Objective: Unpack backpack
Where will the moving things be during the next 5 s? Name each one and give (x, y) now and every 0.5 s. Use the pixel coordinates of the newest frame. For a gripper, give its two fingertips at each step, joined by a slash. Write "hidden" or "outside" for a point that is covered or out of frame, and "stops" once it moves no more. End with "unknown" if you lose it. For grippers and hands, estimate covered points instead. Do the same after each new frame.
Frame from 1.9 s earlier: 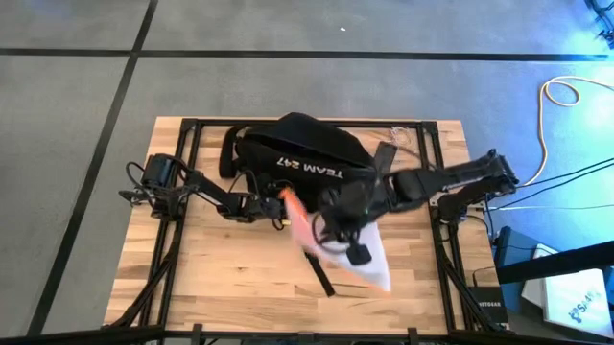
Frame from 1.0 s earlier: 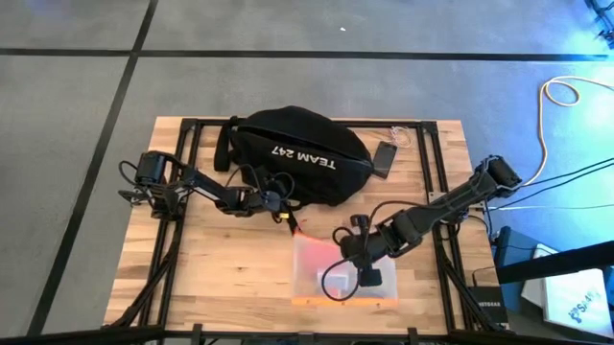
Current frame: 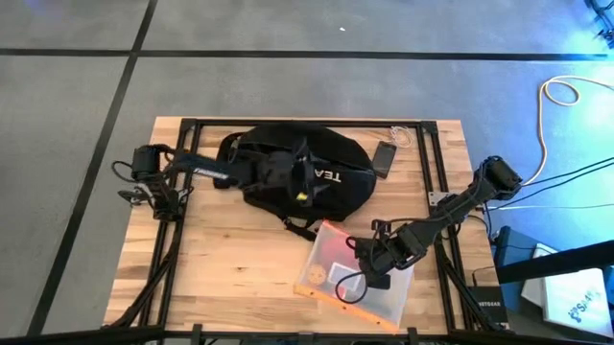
black TEAM 247 bag: (301, 172) (293, 167) (281, 167) (268, 171) (263, 172) stops
translucent pouch with orange zipper: (355, 276) (353, 278) (351, 279) (348, 279) (347, 278) (344, 277) stops
robot's left gripper: (329, 165)/(330, 185) (330, 153)/(333, 171) (302, 150)/(308, 165) (278, 158)/(286, 172) (262, 153)/(271, 167) (270, 196)/(261, 214) (274, 247)/(261, 263) (284, 247)/(279, 262) (298, 247)/(293, 259) (290, 252)/(287, 262) (300, 243)/(297, 255)
robot's right gripper: (368, 257)/(368, 257) (365, 259)/(365, 259) (361, 260)/(361, 260) (359, 261)/(359, 261) (357, 262)/(357, 262) (350, 257)/(350, 257) (346, 256)/(346, 256) stops

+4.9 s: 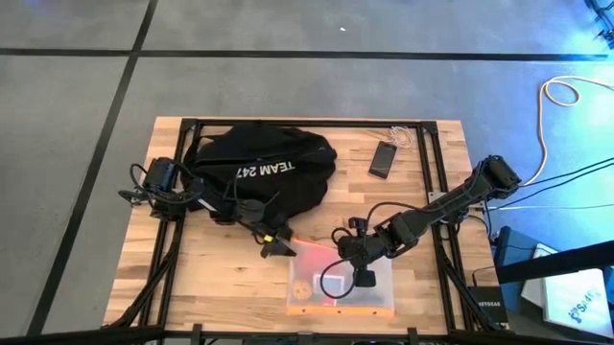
translucent pouch with orange zipper: (341, 277) (341, 277) (340, 278) (340, 280) (337, 279) (325, 265) (312, 251) (314, 236) (316, 210) (314, 210) (316, 205)
robot's left gripper: (299, 243)/(296, 254) (300, 248)/(296, 256) (303, 247)/(300, 252) (302, 251)/(299, 257) (299, 257)/(299, 257) (291, 221)/(291, 221) (282, 214)/(282, 214) (278, 218)/(278, 218) (277, 196)/(277, 196) (280, 201)/(280, 201) (283, 191)/(283, 191)
robot's right gripper: (344, 257)/(344, 257) (344, 257)/(344, 257) (344, 258)/(344, 258) (343, 258)/(343, 258) (343, 258)/(343, 258) (333, 244)/(333, 244) (306, 238)/(306, 238) (306, 235)/(306, 235) (320, 199)/(320, 199) (320, 203)/(321, 198) (316, 198)/(317, 187)

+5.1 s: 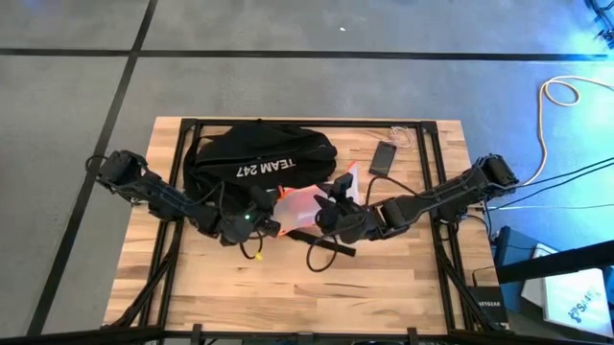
translucent pouch with orange zipper: (317, 203) (318, 202) (319, 200) (314, 197) (310, 193) (312, 197) (315, 202) (322, 217) (322, 228) stops
robot's left gripper: (284, 188)/(284, 188) (286, 183)/(286, 183) (287, 186)/(287, 186) (294, 203)/(294, 203) (301, 232)/(301, 232) (308, 237)/(308, 237) (308, 237)/(308, 237) (305, 254)/(305, 254) stops
robot's right gripper: (315, 194)/(317, 184) (310, 245)/(308, 238) (302, 239)/(302, 239) (305, 214)/(305, 214) (308, 201)/(308, 201) (338, 197)/(338, 197) (374, 200)/(374, 200) (340, 255)/(340, 255) (315, 258)/(314, 254) (305, 254)/(302, 246) (305, 255)/(302, 246)

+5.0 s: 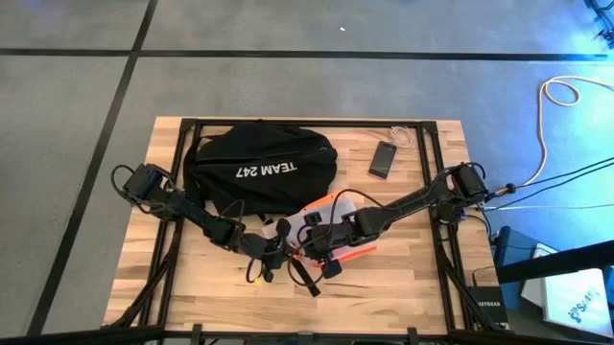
robot's right gripper: (305, 255)/(302, 246) (305, 255)/(302, 246) (305, 255)/(302, 247) (305, 255)/(302, 246) (305, 255)/(302, 247) (305, 255)/(302, 247) (303, 255)/(301, 247) (298, 260)/(295, 251) (307, 260)/(304, 253) (298, 265)/(295, 258) (297, 266)/(293, 259)

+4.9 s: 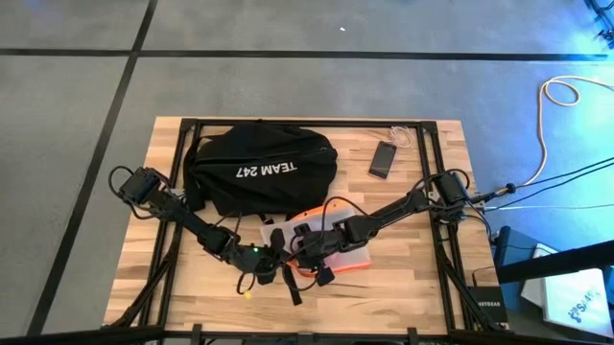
robot's left gripper: (297, 259)/(297, 259) (297, 259)/(297, 259) (297, 259)/(297, 259) (297, 258)/(297, 258) (297, 256)/(297, 256) (298, 247)/(298, 247) (300, 241)/(300, 252) (301, 246)/(301, 251) (300, 247)/(300, 247) (290, 233)/(290, 233) (290, 229)/(290, 229)
robot's right gripper: (297, 266)/(293, 259) (297, 265)/(294, 258) (298, 263)/(297, 263) (304, 261)/(304, 261) (313, 257)/(313, 257) (314, 258)/(314, 258) (313, 257)/(313, 257) (313, 257)/(313, 257) (317, 256)/(317, 256) (318, 254)/(318, 254) (324, 254)/(324, 253)

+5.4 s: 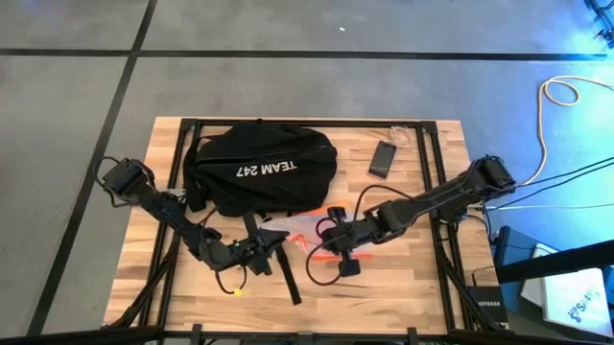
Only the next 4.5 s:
robot's left gripper: (289, 233)/(289, 233) (290, 234)/(290, 234) (298, 235)/(299, 246) (294, 246)/(291, 262) (297, 246)/(293, 267) (301, 243)/(299, 265) (301, 247)/(299, 264) (300, 254)/(300, 258) (299, 258)/(299, 258) (290, 237)/(290, 237)
robot's right gripper: (325, 250)/(325, 250) (317, 240)/(317, 240) (316, 239)/(316, 239) (316, 239)/(316, 239) (315, 237)/(315, 237) (315, 235)/(315, 235) (315, 235)/(315, 235) (315, 235)/(315, 235) (315, 236)/(315, 236) (320, 253)/(320, 253)

